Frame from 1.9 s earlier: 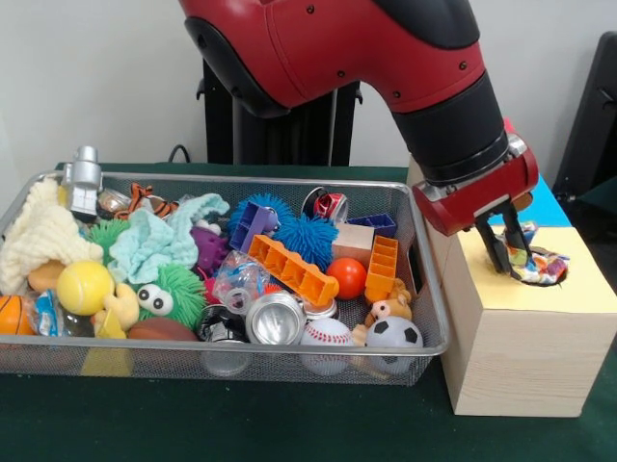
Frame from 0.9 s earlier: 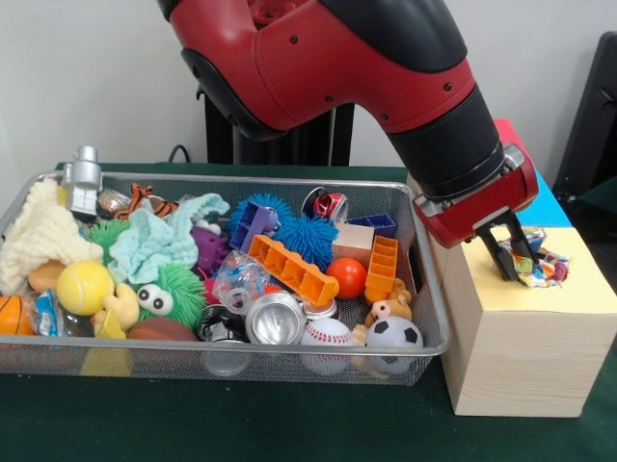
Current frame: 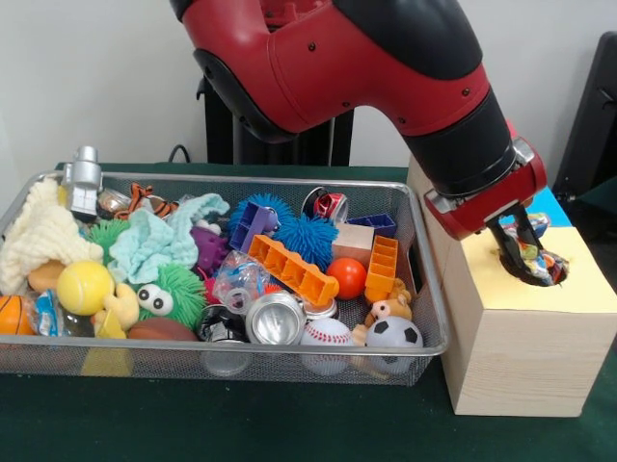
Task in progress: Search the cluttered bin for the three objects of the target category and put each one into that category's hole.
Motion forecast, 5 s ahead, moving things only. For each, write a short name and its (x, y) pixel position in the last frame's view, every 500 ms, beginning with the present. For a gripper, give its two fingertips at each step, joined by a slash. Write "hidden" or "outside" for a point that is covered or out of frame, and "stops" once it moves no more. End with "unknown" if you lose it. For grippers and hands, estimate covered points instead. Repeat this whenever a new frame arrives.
gripper: (524, 259)/(524, 259) (524, 262)/(524, 262) (521, 267)/(521, 268) (520, 271)/(520, 271) (522, 283)/(522, 283) (525, 285)/(524, 286) (525, 285)/(524, 286) (549, 274)/(523, 289) (547, 267)/(519, 284) (546, 247)/(512, 268) (547, 243)/(512, 265)

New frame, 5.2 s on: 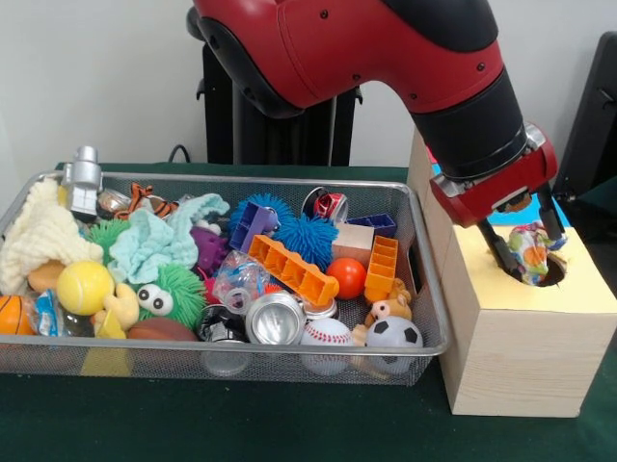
gripper: (547, 241)/(512, 263) (548, 236)/(513, 258) (547, 233)/(511, 255) (511, 217)/(479, 237) (507, 212)/(474, 231) (510, 214)/(477, 233) (504, 222)/(471, 240) (500, 226)/(466, 243) (499, 227)/(465, 244) (498, 229)/(465, 244) (497, 232)/(464, 244)

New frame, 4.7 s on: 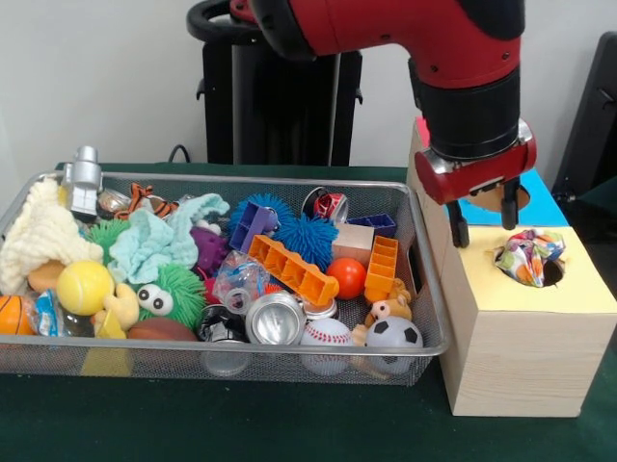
gripper: (499, 230)/(465, 244) (496, 233)/(463, 245) (495, 236)/(461, 245) (495, 243)/(460, 249) (490, 278)/(449, 280) (476, 285)/(432, 286) (468, 286)/(423, 287) (469, 275)/(421, 277) (476, 248)/(445, 251) (491, 244)/(491, 244) (537, 251)/(537, 251)

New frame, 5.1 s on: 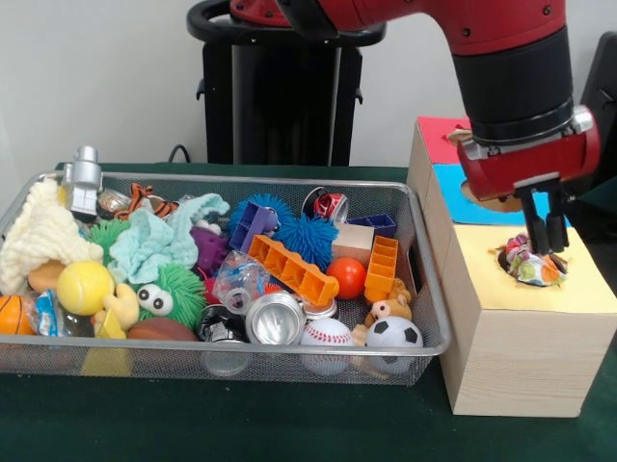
multicolored floral cloth: (534, 261) (534, 262) (536, 262) (537, 266) (530, 269) (529, 281) hidden hidden hidden hidden hidden
gripper: (544, 252)/(544, 252) (547, 258)/(547, 258) (549, 247)/(549, 247) (541, 254)/(541, 254) (524, 264)/(524, 264) (504, 284)/(504, 284) (506, 311)/(506, 311) (508, 317)/(508, 317) (505, 288)/(505, 288) (495, 230)/(495, 230) (461, 192)/(461, 192)

